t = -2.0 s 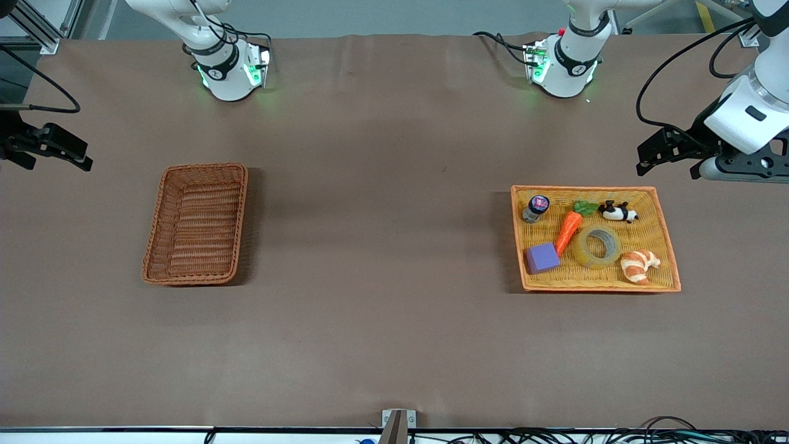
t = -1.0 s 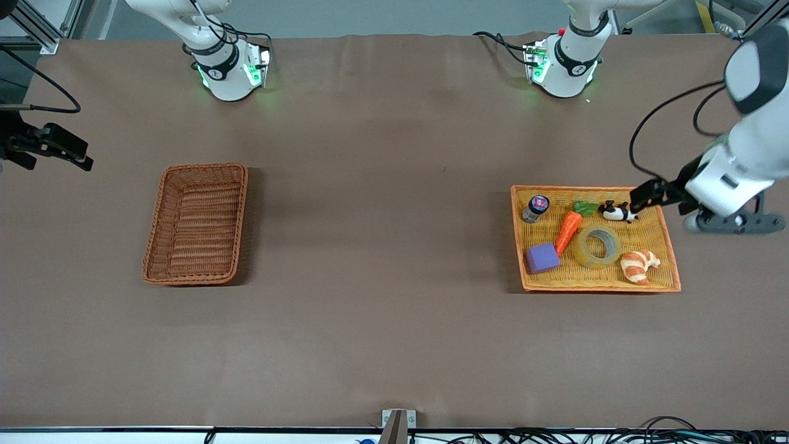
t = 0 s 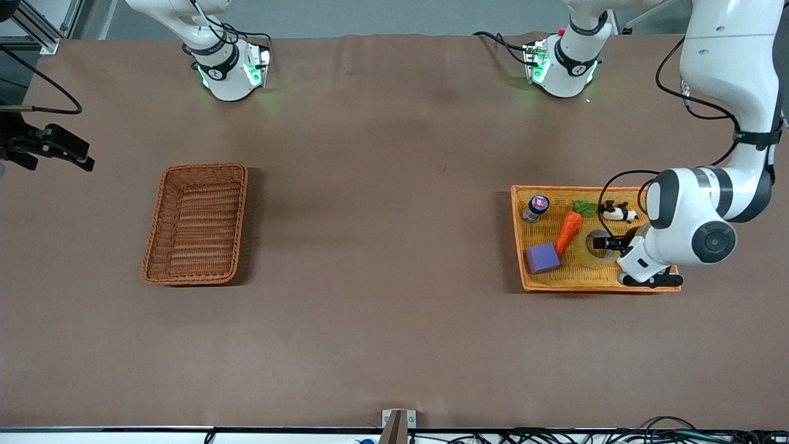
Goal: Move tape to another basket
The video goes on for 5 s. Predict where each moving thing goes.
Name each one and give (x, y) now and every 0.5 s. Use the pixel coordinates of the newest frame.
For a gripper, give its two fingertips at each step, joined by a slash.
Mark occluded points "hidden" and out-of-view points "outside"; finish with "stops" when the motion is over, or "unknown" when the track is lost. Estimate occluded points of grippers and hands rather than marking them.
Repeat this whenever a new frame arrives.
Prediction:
yellowish tape roll: (597, 247) (597, 247) (593, 246) (533, 227) (472, 209) (410, 191) (353, 205) (342, 223) (344, 227) stops
robot's left gripper: (599, 243)/(632, 242) (593, 242)/(625, 242) (603, 243)/(614, 243) (617, 245)/(626, 245) (514, 216)/(523, 216) (427, 190)/(435, 191) (365, 208)/(373, 209) (351, 219)/(363, 222) (346, 208)/(380, 212) (411, 190)/(449, 198) (493, 196)/(539, 199)
robot's right gripper: (38, 166)/(90, 166) (39, 166)/(91, 167) (39, 166)/(91, 166) (39, 165)/(91, 166) (39, 165)/(91, 166) (42, 167)/(94, 168) (41, 167)/(93, 168) (44, 170)/(95, 171) (65, 185)/(113, 183) (205, 232)/(246, 227) (302, 236)/(336, 231)

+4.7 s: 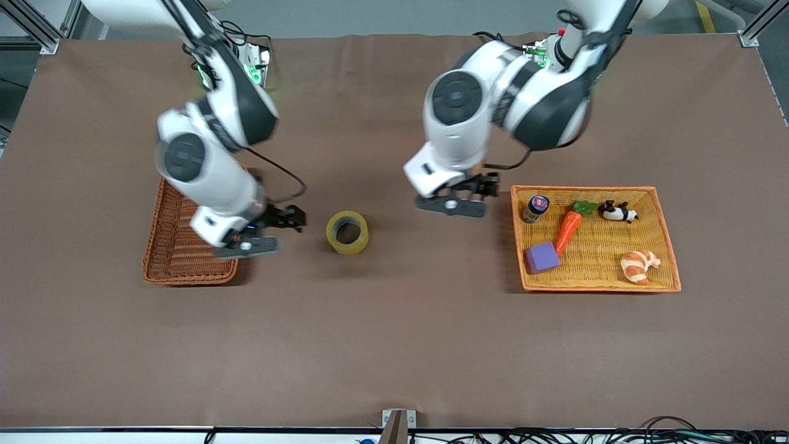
yellowish tape roll: (348, 232) (348, 232) (348, 232) (348, 232) (348, 232) (348, 230) (332, 239) (252, 247) (188, 242) (186, 232) (196, 226)
robot's left gripper: (438, 190)/(479, 196) (542, 197)/(590, 199) (638, 176)/(687, 180) (632, 176)/(679, 179) (628, 186)/(677, 189) stops
robot's right gripper: (259, 234)/(297, 228) (316, 234)/(349, 229) (315, 235)/(348, 229) (321, 234)/(352, 227) (324, 236)/(348, 230) (329, 236)/(340, 234) (322, 239)/(329, 238) (234, 250)/(243, 250) (153, 244)/(162, 244) (169, 229)/(177, 230) (177, 225)/(185, 225)

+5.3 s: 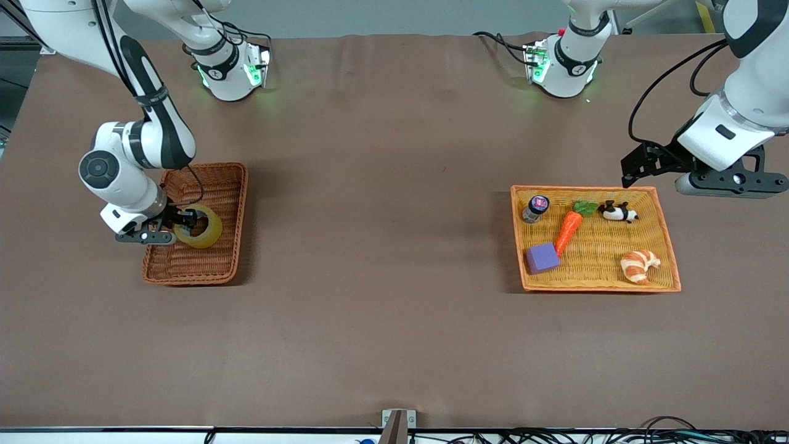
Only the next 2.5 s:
robot's right gripper: (171, 225)/(189, 226) (122, 231)/(160, 233) (64, 206)/(112, 209) (41, 165)/(93, 169) (40, 164)/(92, 167) unknown

